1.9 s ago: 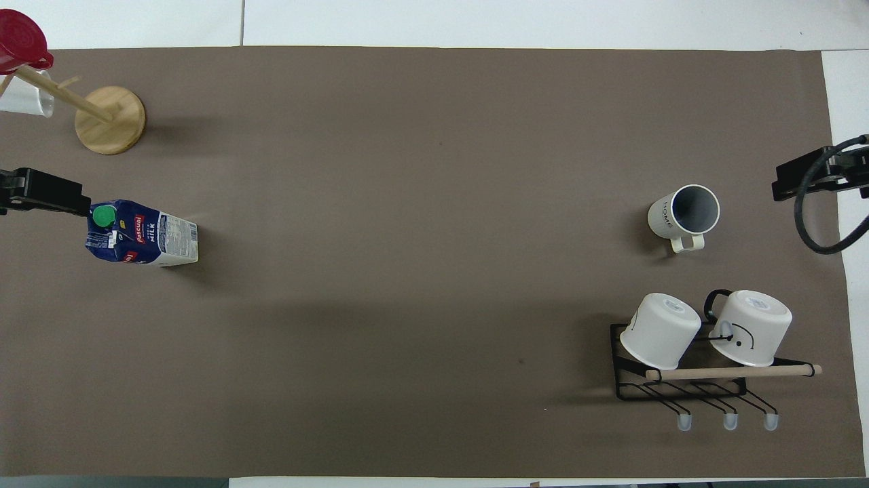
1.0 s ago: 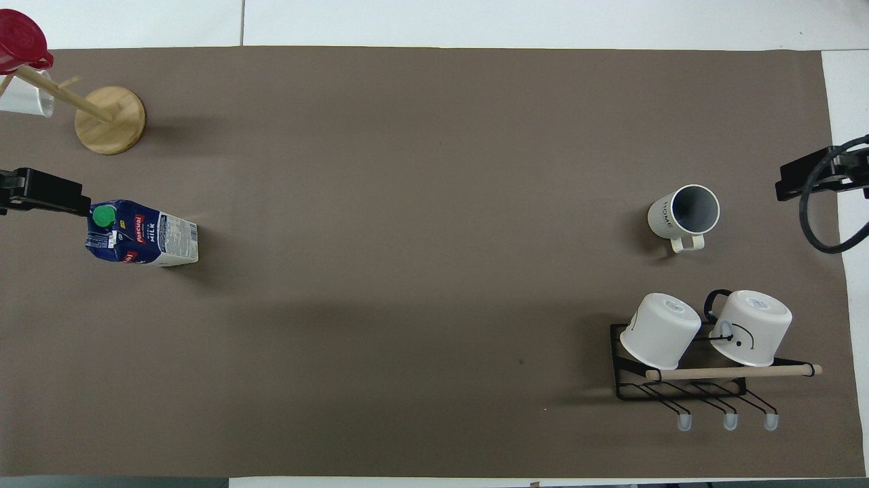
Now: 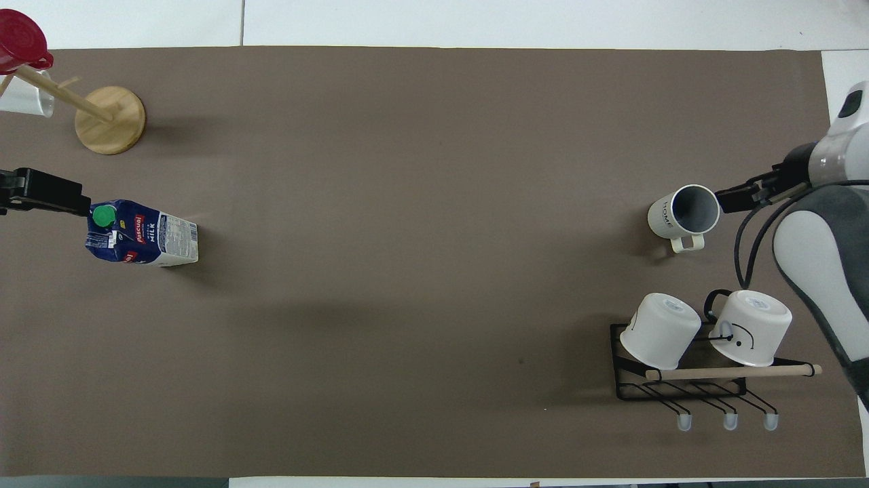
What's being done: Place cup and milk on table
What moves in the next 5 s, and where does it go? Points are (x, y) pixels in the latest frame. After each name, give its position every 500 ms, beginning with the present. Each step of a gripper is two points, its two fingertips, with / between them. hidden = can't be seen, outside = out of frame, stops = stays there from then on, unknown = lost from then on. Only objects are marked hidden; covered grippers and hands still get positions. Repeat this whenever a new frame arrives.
white mug with dark interior: (683, 214) (683, 214) (682, 213) (672, 194) (582, 194) (517, 209) (498, 220) (500, 219) (503, 213) stops
blue milk carton with green cap: (141, 233) (141, 233) (141, 233) (141, 233) (141, 233) (141, 233) (141, 233) (141, 233) (141, 233) (139, 226) (189, 210)
robot's left gripper: (79, 205)/(0, 205) (79, 205)/(0, 205) (79, 205)/(0, 205) (79, 205)/(0, 205) (79, 205)/(0, 205) (79, 205)/(0, 205) (79, 206)/(1, 206) (92, 208)/(22, 212) (127, 208)/(68, 213) (131, 211)/(94, 214) (154, 188)/(126, 189)
robot's right gripper: (776, 172)/(722, 197) (729, 173)/(688, 201) (698, 192)/(689, 199) (703, 177)/(701, 178) (598, 173)/(596, 174) (515, 203)/(513, 204) (516, 209)/(514, 210) (538, 195)/(513, 206) (635, 145)/(580, 156) (803, 177)/(733, 172) (852, 198)/(774, 191)

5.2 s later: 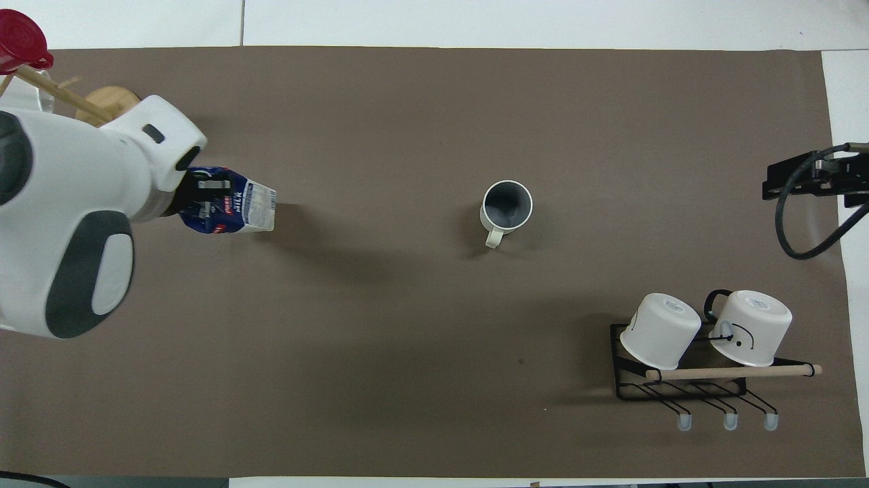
blue milk carton with green cap: (227, 202) (352, 199) hidden hidden hidden hidden hidden (432, 207) stops
robot's left gripper: (216, 187)/(189, 188) (357, 180)/(332, 183) (424, 194)/(398, 195) (432, 208)/(407, 208) (434, 208)/(409, 212) (442, 201)/(413, 206) (442, 192)/(383, 205) (314, 156)/(249, 170) (166, 157)/(94, 166) (68, 168)/outside (79, 177)/(2, 184)

